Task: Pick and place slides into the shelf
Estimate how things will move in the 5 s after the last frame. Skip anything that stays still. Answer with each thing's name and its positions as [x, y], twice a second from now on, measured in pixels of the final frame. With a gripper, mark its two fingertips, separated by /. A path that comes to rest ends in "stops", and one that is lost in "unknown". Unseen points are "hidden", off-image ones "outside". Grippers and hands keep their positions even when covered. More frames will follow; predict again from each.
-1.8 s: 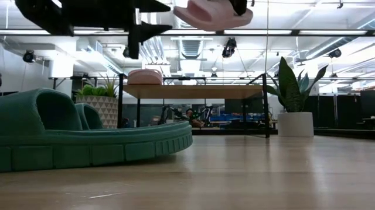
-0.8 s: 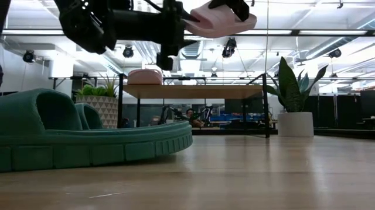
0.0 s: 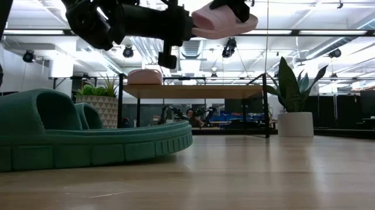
pink slide sandal: [220, 21] [204, 36] [187, 51] [181, 63] [178, 74] [177, 78] [178, 78] [180, 78] stops
robot's left gripper: [187, 29]/[187, 30] [174, 36]/[174, 37] [173, 49]/[173, 50] [174, 59]/[174, 59] [178, 70]/[178, 71] [173, 76]/[173, 77] [170, 69]/[174, 79] [170, 62]/[178, 80] [176, 56]/[184, 74] [178, 56]/[185, 74] [186, 46]/[194, 66]
robot's right gripper: [211, 9]/[211, 9] [208, 1]/[210, 4] outside outside outside stops

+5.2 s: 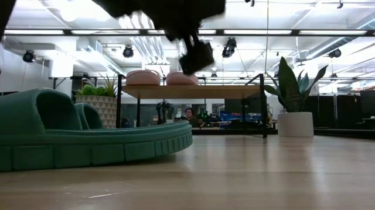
robot's left gripper: [187, 27]/[197, 48] outside outside outside [88, 4]/[88, 3] [87, 11]/[86, 10] [87, 11]/[86, 10] [87, 12]/[86, 11] [87, 14]/[87, 13] stops
robot's right gripper: outside/[215, 1] outside/[215, 1] [205, 10]/[205, 11] [198, 15]/[199, 14] [187, 54]/[188, 46] [179, 69]/[179, 59] [187, 75]/[186, 66] [186, 78]/[185, 68] [185, 81]/[185, 76] [184, 67]/[184, 67] [182, 68]/[182, 68]

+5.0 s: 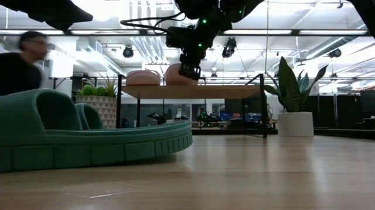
robot's right gripper: [182, 68]/[182, 68] [179, 66]/[179, 66] [176, 70]/[178, 65] [177, 66]/[181, 58] [176, 50]/[180, 45] [197, 72]/[199, 65] [203, 69]/[204, 67] [201, 81]/[201, 81] [195, 82]/[195, 82] [197, 75]/[197, 75] [206, 27]/[206, 27]

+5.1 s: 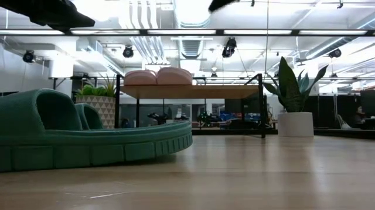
green slide sandal: [94, 128] [94, 128] [94, 128] [94, 128] [94, 128] [94, 128] [94, 128] [94, 128] [96, 128] [104, 128] [109, 103]
robot's left gripper: [91, 20]/[90, 20] [94, 18]/[93, 18] [95, 30]/[86, 30] [89, 49]/[76, 53] [66, 66]/[50, 73] [54, 96]/[38, 105] [50, 110]/[34, 120] [52, 111]/[37, 121] [63, 105]/[50, 116] [72, 103]/[65, 111] [73, 103]/[73, 103]
robot's right gripper: [209, 13]/[209, 13] outside outside outside outside outside outside stops

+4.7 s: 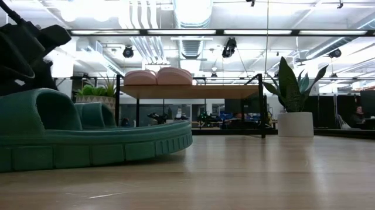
green slide sandal: [107, 128] [111, 86] [116, 46] [121, 20] [124, 1] hidden hidden hidden hidden [170, 0] [200, 11]
robot's left gripper: [68, 110]/[68, 110] [80, 79]/[80, 79] [87, 20]/[87, 20] [89, 6]/[89, 6] outside outside outside outside outside outside outside

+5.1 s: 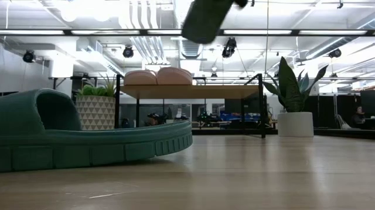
green slide sandal: [208, 14] [215, 32] [223, 49] [229, 64] [234, 68] [238, 72] [242, 76] stops
robot's right gripper: outside [230, 45]/[231, 43] [232, 57]/[232, 55] [228, 59]/[229, 58] [235, 72]/[235, 70] [241, 81]/[240, 77] [247, 87]/[245, 80] [248, 77]/[246, 69] [239, 49]/[241, 50] [236, 25]/[236, 28] [238, 27]/[236, 30]

